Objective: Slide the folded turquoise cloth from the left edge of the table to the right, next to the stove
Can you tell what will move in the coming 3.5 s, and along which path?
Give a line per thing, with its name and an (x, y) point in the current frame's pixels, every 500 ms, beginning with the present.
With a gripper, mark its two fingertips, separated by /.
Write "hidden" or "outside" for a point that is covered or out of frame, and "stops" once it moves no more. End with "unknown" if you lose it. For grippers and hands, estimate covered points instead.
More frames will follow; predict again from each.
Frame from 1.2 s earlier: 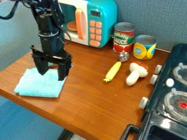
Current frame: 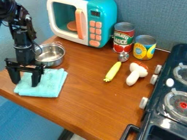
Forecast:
folded turquoise cloth: (41, 83) (42, 83) (63, 91) (86, 99) (100, 105) (105, 107) stops
black robot gripper: (17, 84)/(34, 87) (18, 82)/(35, 87) (40, 86)/(55, 93) (64, 92)/(77, 100) (76, 96)/(90, 105) (73, 88)/(89, 96) (62, 72)/(79, 78) (58, 65)/(73, 72)

